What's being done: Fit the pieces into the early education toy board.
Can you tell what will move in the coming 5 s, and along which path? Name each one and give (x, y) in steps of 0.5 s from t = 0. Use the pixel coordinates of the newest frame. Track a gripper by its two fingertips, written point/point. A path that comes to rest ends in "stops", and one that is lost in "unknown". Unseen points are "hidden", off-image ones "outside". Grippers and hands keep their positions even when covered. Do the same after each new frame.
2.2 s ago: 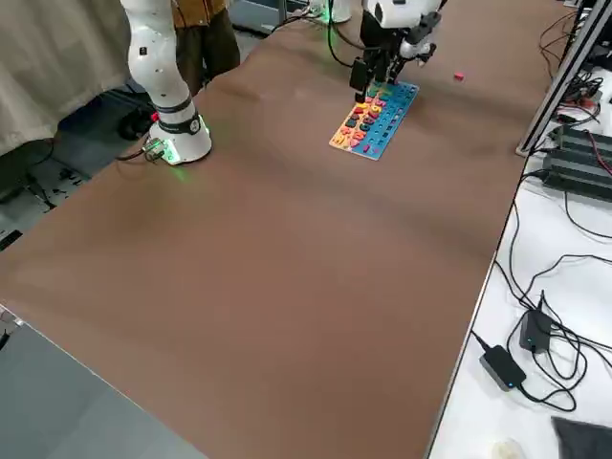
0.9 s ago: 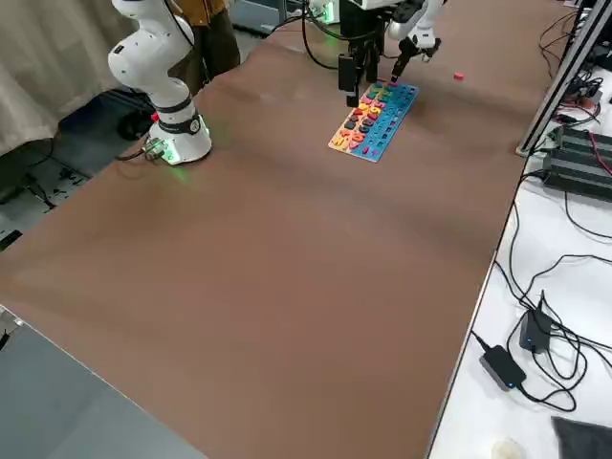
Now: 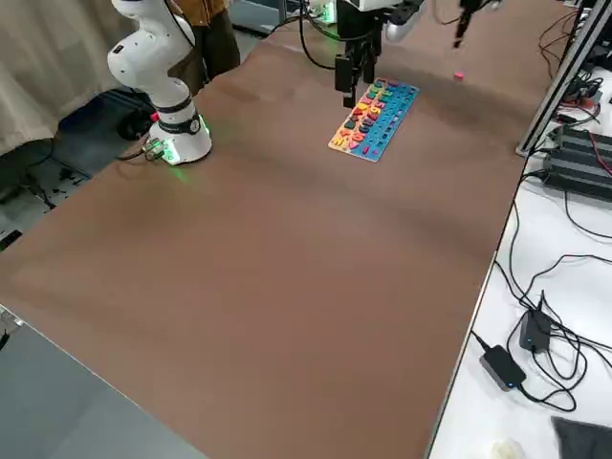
small red puzzle piece: (459, 76) (459, 76) (459, 76) (459, 76) (459, 76) (458, 76) (457, 75) (454, 69) (451, 64) (424, 67) (382, 75)
left gripper: (349, 106)/(368, 82) (354, 104)/(371, 81) (359, 102)/(374, 79) (364, 98)/(378, 75) (373, 87)/(383, 64) (368, 90)/(380, 67) (364, 92)/(378, 69) (365, 89)/(378, 66) stops
right gripper: (455, 48)/(458, 42) (456, 58)/(458, 52) (456, 68)/(459, 63) (456, 77)/(459, 71) (456, 77)/(459, 71) (456, 78)/(458, 72) (455, 77)/(457, 73) (452, 72)/(454, 67) (449, 67)/(452, 62) (422, 69)/(425, 65) (381, 77)/(383, 72)

